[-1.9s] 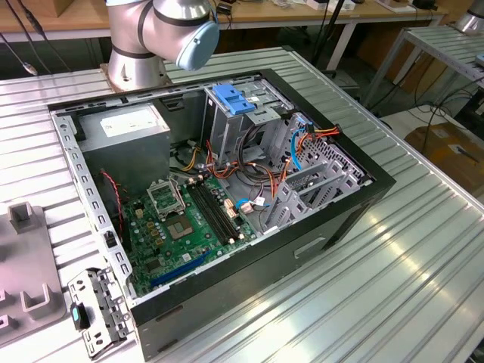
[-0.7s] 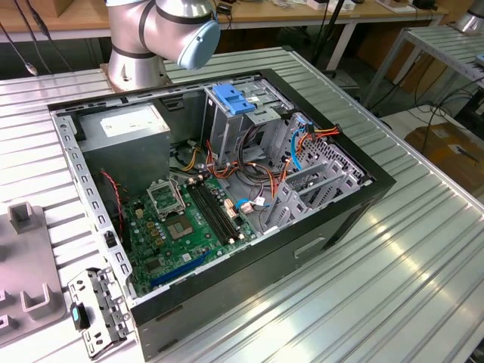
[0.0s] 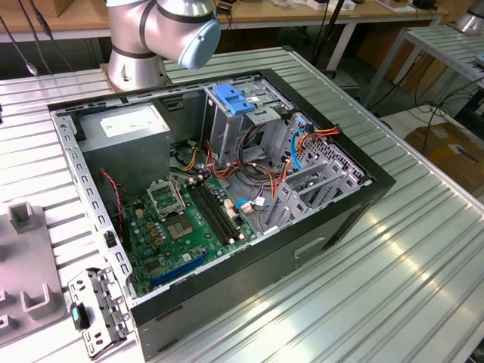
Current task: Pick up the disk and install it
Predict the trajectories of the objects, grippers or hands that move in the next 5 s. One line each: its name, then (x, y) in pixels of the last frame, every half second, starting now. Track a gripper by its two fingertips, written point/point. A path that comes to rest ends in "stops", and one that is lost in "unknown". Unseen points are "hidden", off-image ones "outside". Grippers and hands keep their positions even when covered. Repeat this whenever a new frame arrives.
hard disk in blue caddy: (0, 65) (0, 63) (0, 61) (0, 60) (0, 58) (9, 57) (18, 56) (28, 55) (39, 53) (50, 53) (61, 52)
gripper: outside outside outside outside outside outside outside outside outside outside (13, 16)/(17, 30)

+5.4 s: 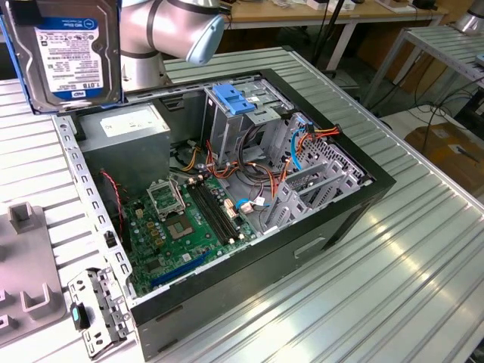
hard disk in blue caddy: (70, 51) (83, 51) (94, 52) (104, 53) (124, 53) (145, 53) (169, 51) (171, 51) (174, 52) (178, 55) (183, 59)
gripper: (25, 16)/(29, 30) (37, 15)/(42, 29) (50, 17)/(55, 30) (64, 19)/(69, 32) (85, 19)/(91, 32) (112, 18)/(120, 31) (137, 17)/(145, 29) (143, 17)/(151, 29) (143, 17)/(151, 29) (143, 17)/(151, 29) (149, 19)/(157, 31)

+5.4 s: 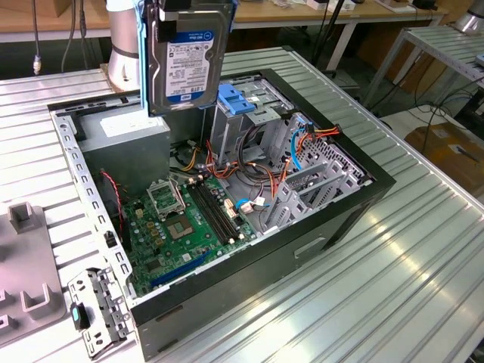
hard disk in blue caddy: (187, 61) (191, 66) (195, 72) (199, 76) (202, 80) (206, 85) (206, 85) (206, 86) (209, 89) (216, 92) (225, 94)
gripper: (156, 28)/(165, 41) (160, 34)/(169, 46) (165, 40)/(174, 53) (168, 44)/(177, 57) (172, 49)/(182, 63) (175, 54)/(185, 68) (176, 54)/(186, 68) (176, 54)/(186, 69) (179, 58)/(189, 73) (184, 62)/(195, 77) (197, 62)/(208, 77)

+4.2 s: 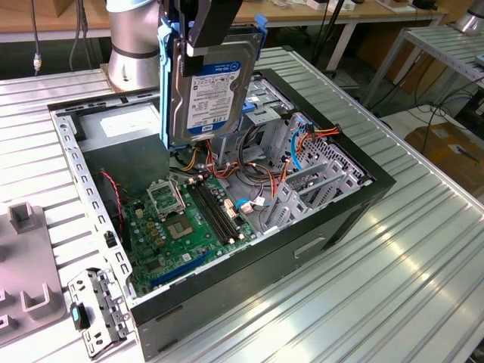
hard disk in blue caddy: (211, 92) (220, 93) (230, 96) (241, 102) (255, 108) (270, 113) (280, 116) (285, 116) (290, 115) (294, 116) (298, 118)
gripper: (181, 60)/(191, 75) (189, 62)/(199, 77) (202, 63)/(213, 77) (215, 71)/(226, 86) (226, 81)/(239, 97) (243, 87)/(256, 103) (264, 88)/(277, 103) (274, 88)/(287, 103) stops

